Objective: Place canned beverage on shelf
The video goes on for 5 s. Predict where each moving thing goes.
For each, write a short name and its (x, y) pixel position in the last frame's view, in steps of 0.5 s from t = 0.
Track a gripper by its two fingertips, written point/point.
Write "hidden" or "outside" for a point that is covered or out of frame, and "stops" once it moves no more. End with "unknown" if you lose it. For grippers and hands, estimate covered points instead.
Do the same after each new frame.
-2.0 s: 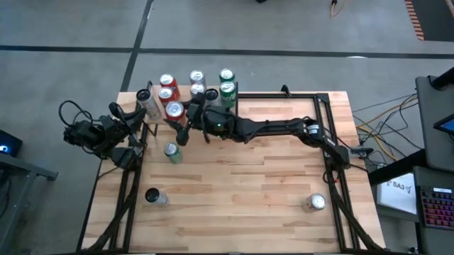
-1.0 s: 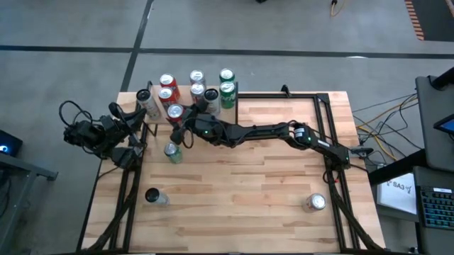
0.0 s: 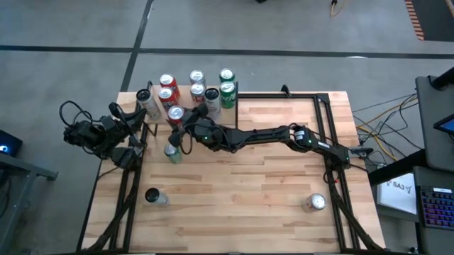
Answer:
red soda can: (179, 118) (181, 125) (188, 134) (189, 137) (190, 139) (190, 140) (191, 140) (191, 139) (189, 136) (180, 127) (174, 122)
robot's left gripper: (146, 110)/(146, 110) (153, 124)/(154, 125) (162, 133)/(164, 151) (175, 133)/(180, 151) (185, 128)/(191, 146) (193, 131)/(199, 147) (193, 131)/(199, 146) (193, 132)/(199, 146) (189, 126)/(196, 139) (179, 113)/(189, 124) (172, 107)/(182, 117)
robot's right gripper: (169, 116)/(179, 105) (169, 127)/(179, 115) (181, 139)/(185, 124) (183, 143)/(186, 127) (184, 143)/(186, 128) (186, 144)/(188, 129) (185, 145)/(188, 129) (186, 146)/(190, 129) (193, 146)/(197, 128) (206, 141)/(210, 123) (217, 135)/(221, 116)

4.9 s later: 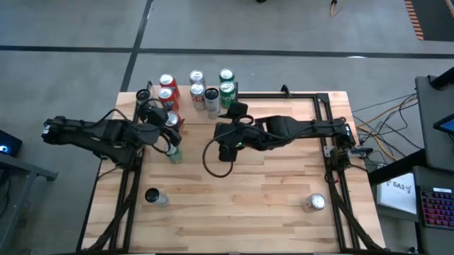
red soda can: (175, 123) (171, 118) (169, 112) stops
robot's left gripper: (173, 107)/(183, 117) (169, 104)/(180, 113) (166, 100)/(178, 108) (165, 97)/(177, 104) stops
robot's right gripper: (215, 136)/(219, 117) (226, 127)/(231, 108) stops

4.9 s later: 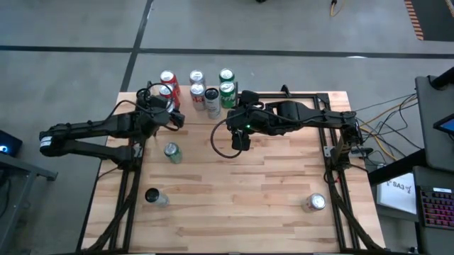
robot's left gripper: (166, 97)/(178, 103) (165, 97)/(178, 103) (163, 97)/(177, 102) (162, 96)/(176, 101) (165, 97)/(178, 104) (167, 110)/(174, 119) (168, 123)/(169, 124) (170, 127)/(170, 127) (174, 127)/(174, 127) (176, 123)/(176, 123) (175, 120)/(175, 120)
robot's right gripper: (229, 127)/(232, 109) (229, 127)/(232, 109) (229, 127)/(232, 109) (229, 127)/(232, 109) (229, 127)/(233, 110) (230, 128)/(233, 110) (231, 128)/(234, 110) (241, 137)/(239, 119) (237, 140)/(236, 123) (237, 143)/(236, 127) (241, 138)/(241, 122)

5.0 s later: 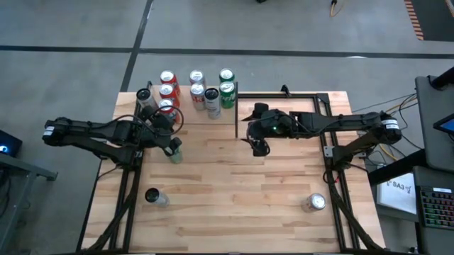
robot's left gripper: (175, 120)/(175, 120) (175, 120)/(175, 120) (173, 120)/(173, 120) (173, 127)/(173, 127) (161, 110)/(161, 110) (160, 116)/(160, 116) (164, 121)/(164, 121) (164, 124)/(164, 124) (164, 123)/(164, 123) (160, 122)/(160, 122) (161, 120)/(161, 120)
robot's right gripper: (241, 138)/(241, 122) (242, 140)/(243, 123) (244, 140)/(245, 123) (238, 140)/(238, 123) (209, 128)/(210, 122) (192, 121)/(192, 121) (183, 117)/(183, 117) (181, 113)/(181, 113) (180, 117)/(180, 117) (187, 105)/(187, 105) (177, 105)/(177, 105)

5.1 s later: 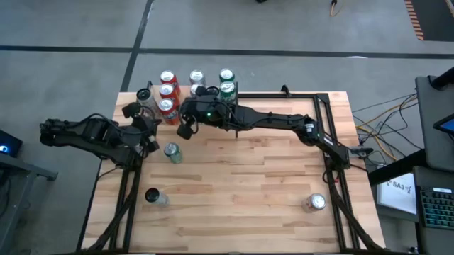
robot's left gripper: (161, 120)/(161, 120) (162, 119)/(162, 119) (166, 116)/(166, 116) (161, 112)/(161, 112) (163, 111)/(163, 111) (163, 111)/(163, 111) (161, 111)/(161, 111) (167, 112)/(167, 112) (167, 111)/(167, 111) stops
robot's right gripper: (176, 106)/(176, 106) (176, 106)/(176, 106) (175, 110)/(175, 110) (181, 106)/(181, 106) (184, 106)/(184, 106) (185, 106)/(185, 106) stops

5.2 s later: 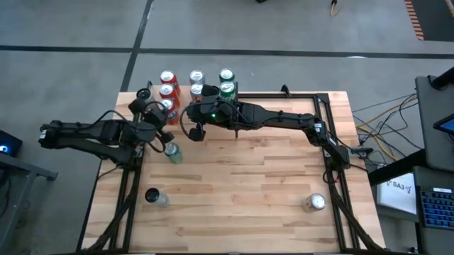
robot's left gripper: (168, 109)/(168, 109) (165, 108)/(165, 108) (168, 108)/(168, 108) (171, 110)/(171, 110) (181, 139)/(181, 139) (187, 153)/(187, 153) (189, 151)/(189, 151) (185, 144)/(185, 144) stops
robot's right gripper: (187, 108)/(187, 108) (187, 108)/(187, 108) (187, 108)/(187, 108) (190, 109)/(190, 109) (216, 137)/(216, 137) (232, 154)/(232, 154) (227, 106)/(227, 106) (225, 85)/(225, 85) (220, 92)/(220, 92) (223, 89)/(223, 89) (234, 103)/(234, 103)

